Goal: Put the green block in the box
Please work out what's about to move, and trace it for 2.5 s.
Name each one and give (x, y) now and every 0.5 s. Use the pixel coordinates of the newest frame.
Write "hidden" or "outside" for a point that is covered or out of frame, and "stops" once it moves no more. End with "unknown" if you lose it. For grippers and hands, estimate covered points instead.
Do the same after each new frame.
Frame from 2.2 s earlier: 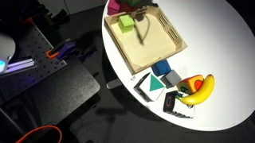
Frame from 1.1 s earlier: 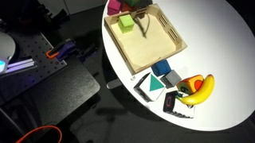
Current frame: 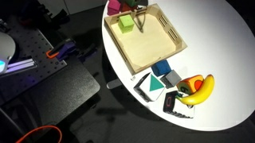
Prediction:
green block: (132, 0) (132, 0) (133, 6) (132, 22) (134, 34) (132, 35)

